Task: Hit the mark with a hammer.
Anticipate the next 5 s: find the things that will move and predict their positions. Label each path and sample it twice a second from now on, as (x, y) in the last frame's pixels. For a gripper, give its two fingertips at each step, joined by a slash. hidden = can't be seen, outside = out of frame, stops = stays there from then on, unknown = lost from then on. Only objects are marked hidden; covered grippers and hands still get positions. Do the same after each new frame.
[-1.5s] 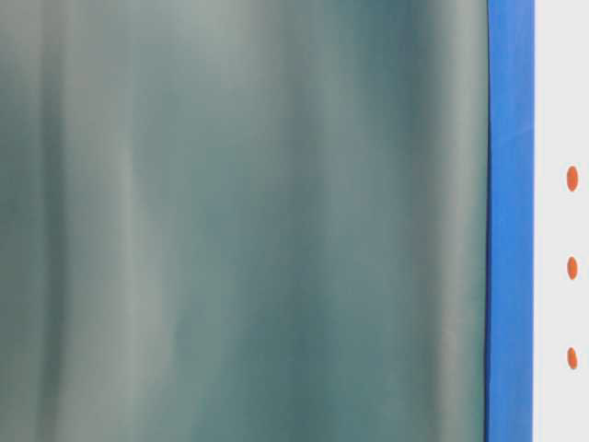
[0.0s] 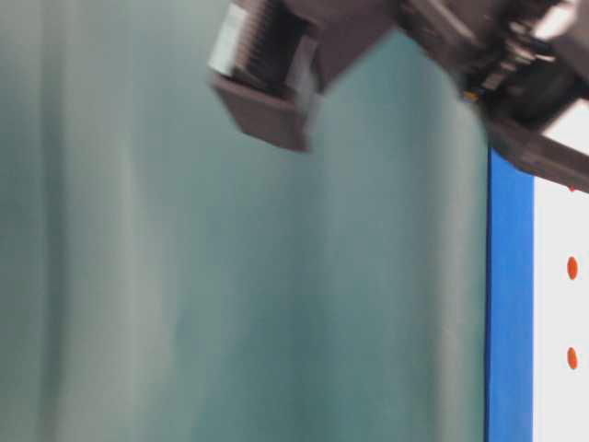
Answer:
wooden mallet: hidden hidden hidden hidden (492, 360) (425, 342) (358, 323) (303, 309) (297, 312) (293, 312) (291, 312)
robot's left gripper: outside outside outside outside outside outside outside outside outside outside (230, 430)/outside
robot's right gripper: outside outside outside outside (487, 228)/(485, 231) (373, 245)/(372, 243) (354, 243)/(348, 243) (307, 257)/(292, 258) (309, 254)/(293, 255) (303, 255)/(287, 256) (302, 255)/(286, 257)

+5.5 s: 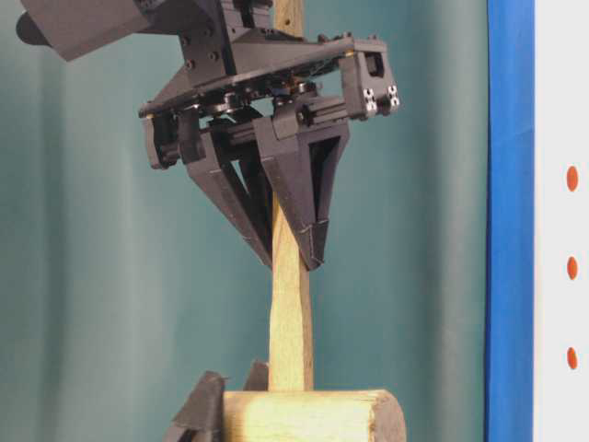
wooden mallet: (292, 309) (299, 309) (318, 311) (351, 316) (370, 318) (370, 318) (369, 317) (370, 315) (381, 302) (380, 279) (372, 271)
robot's left gripper: (233, 372)/(170, 390) (240, 376)/(200, 385) (243, 376)/(204, 385) (273, 381)/(267, 394) (269, 381)/(273, 397) (268, 383)/(272, 401) (268, 383)/(273, 401) (266, 379)/(272, 408) (253, 410)/outside outside outside
robot's right gripper: (301, 254)/(286, 255) (304, 253)/(289, 254) (354, 243)/(288, 251) (350, 230)/(283, 240) (403, 229)/(352, 233) (433, 238)/(392, 236) (406, 244)/(402, 244) (403, 245)/(399, 245) (405, 216)/(401, 216) (410, 186)/(407, 186) (403, 186)/(400, 186)

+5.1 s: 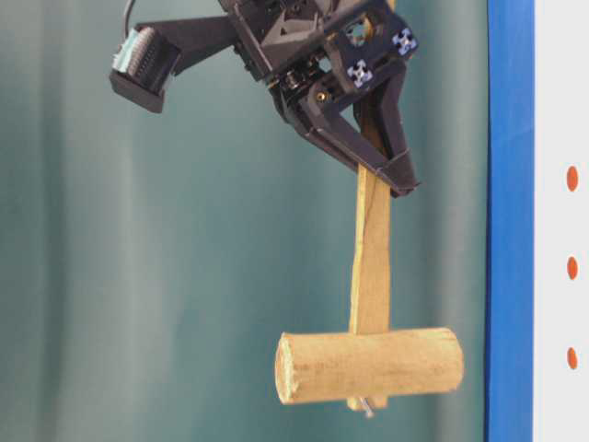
wooden mallet: (370, 269) (381, 270) (420, 270) (463, 257) (387, 220) (452, 190) (447, 153) (389, 116) (443, 98) (429, 96) (356, 115)
robot's right gripper: (399, 185)/(396, 184) (410, 187)/(408, 186) (429, 190)/(427, 189) (520, 181)/(517, 180) (399, 111)/(398, 110) (453, 92)/(451, 92) (486, 84)/(484, 83) (404, 4)/(403, 5) outside outside outside

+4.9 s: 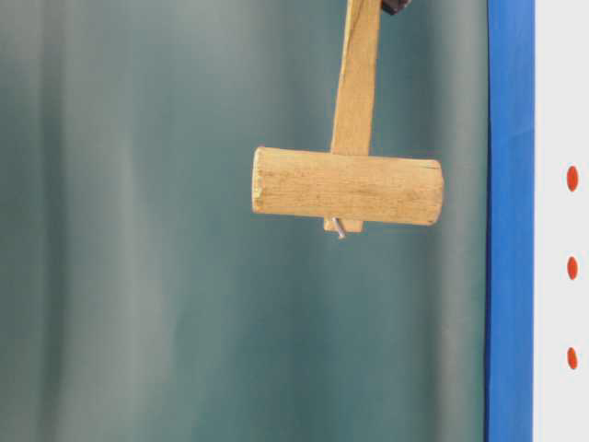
wooden mallet: (354, 101) (363, 156) (375, 244) (381, 293) (381, 293) (382, 294) (383, 295) (405, 305) (427, 315) (441, 324) (437, 325)
robot's left gripper: outside outside outside outside (291, 415)/outside (300, 358)/(297, 368) (300, 361)/(300, 369) (310, 363)/(307, 370) (345, 375)/(319, 372) (394, 398)/(341, 373) (388, 396)/(330, 370)
robot's right gripper: outside (397, 55)/(397, 56) (408, 188)/(408, 186) (406, 204)/(405, 203) (406, 204)/(405, 203) (406, 204)/(405, 203) (407, 204)/(406, 203) (408, 210)/(400, 202) (407, 215)/(388, 205) (406, 218)/(379, 214) (488, 245)/(439, 241)

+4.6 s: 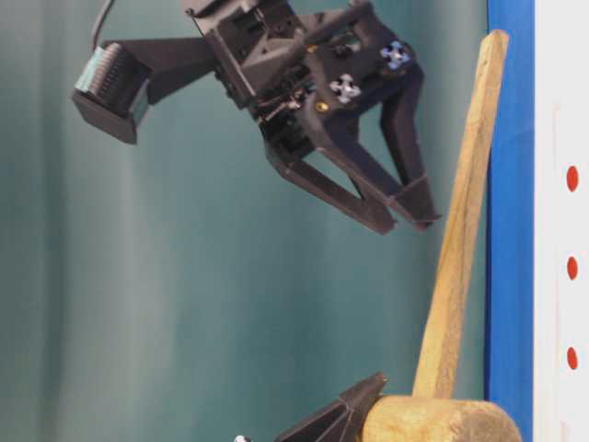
wooden mallet: (445, 327) (434, 324) (423, 320) (427, 291) (430, 262) (431, 236) (431, 236) (472, 266) (555, 320) hidden hidden
robot's left gripper: (402, 404)/(347, 376) (387, 395)/(327, 369) (384, 392)/(325, 367) (400, 399)/(304, 356) (389, 426)/(281, 379) outside outside outside outside outside outside
robot's right gripper: (414, 223)/(383, 219) (500, 248)/(450, 243) (475, 250)/(467, 249) (473, 249)/(465, 249) (460, 229)/(453, 229) (443, 132)/(437, 134) (441, 131)/(436, 132) (481, 115)/(477, 118) (585, 140)/(577, 145) outside outside

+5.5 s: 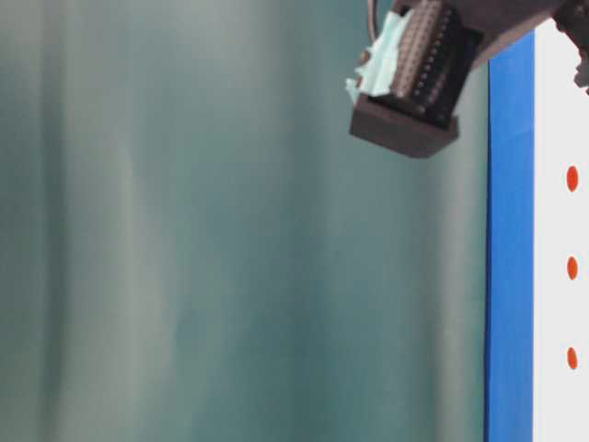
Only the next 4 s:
robot's right gripper: outside outside outside outside outside (513, 240)/(484, 226) (424, 185)/(414, 175) outside/(291, 16) outside

